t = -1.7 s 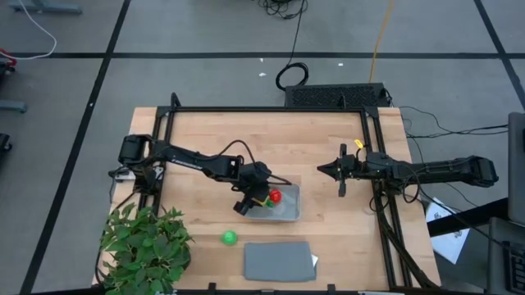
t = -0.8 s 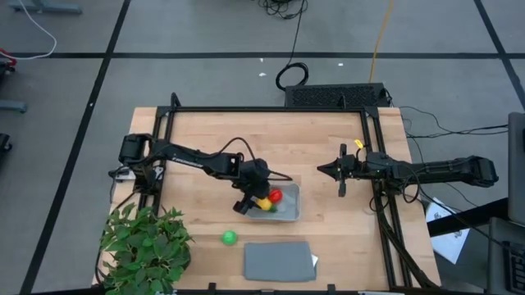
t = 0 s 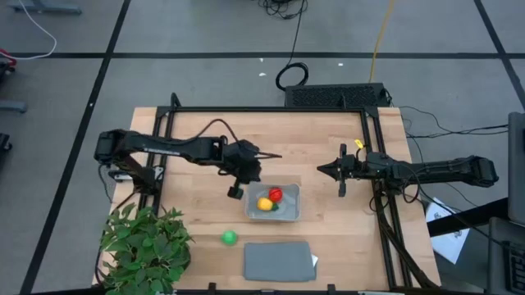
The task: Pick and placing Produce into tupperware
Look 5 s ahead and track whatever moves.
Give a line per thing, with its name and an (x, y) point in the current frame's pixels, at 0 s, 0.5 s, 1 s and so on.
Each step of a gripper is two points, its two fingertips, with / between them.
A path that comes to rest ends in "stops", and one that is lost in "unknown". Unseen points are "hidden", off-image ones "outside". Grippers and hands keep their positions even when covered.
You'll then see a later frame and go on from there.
robot's left gripper: (260, 181)/(259, 181) (258, 166)/(258, 166) (250, 177)/(250, 177) (239, 172)/(239, 172) (229, 173)/(229, 173) (239, 179)/(239, 179) (237, 180)/(237, 180) (231, 201)/(230, 204) (228, 211)/(222, 224) (228, 219)/(220, 237) (233, 227)/(227, 245)

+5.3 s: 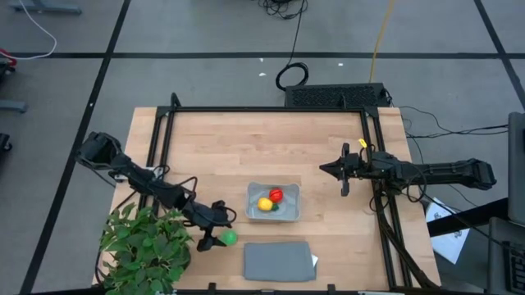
green round toy fruit: (229, 238) (229, 238) (229, 238) (229, 238) (230, 238) (230, 236) (229, 221) (229, 203) (228, 185) (240, 182) (256, 182)
robot's left gripper: (232, 228)/(227, 246) (232, 226)/(227, 245) (234, 229)/(229, 248) (234, 231)/(229, 249) (235, 231)/(230, 248) (235, 233)/(231, 244) (233, 217)/(230, 229) (232, 192)/(228, 204) (234, 178)/(231, 191) (237, 170)/(235, 184) (257, 173)/(255, 187)

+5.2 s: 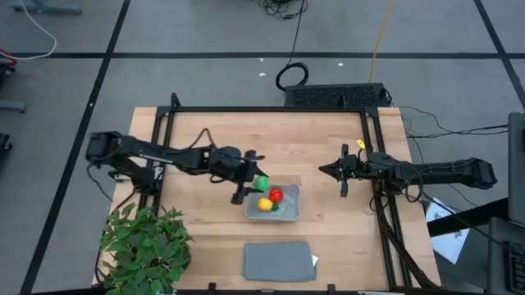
green round toy fruit: (262, 183) (281, 193) (285, 199) (282, 206) (282, 206) (281, 206) (282, 209) (279, 212) stops
robot's left gripper: (267, 177)/(264, 191) (286, 188)/(281, 201) (290, 195)/(285, 207) (287, 201)/(282, 212) (287, 202)/(281, 213) (286, 202)/(281, 212) (286, 202)/(279, 214) (289, 200)/(281, 213) (273, 184)/(272, 187) (256, 172)/(256, 172) (244, 158)/(244, 158)

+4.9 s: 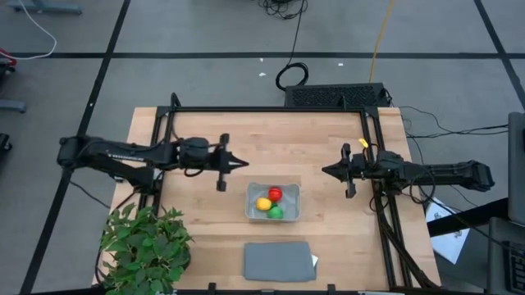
robot's left gripper: (249, 164)/(249, 164) (228, 164)/(228, 164) (215, 174)/(215, 174) (209, 181)/(209, 181) stops

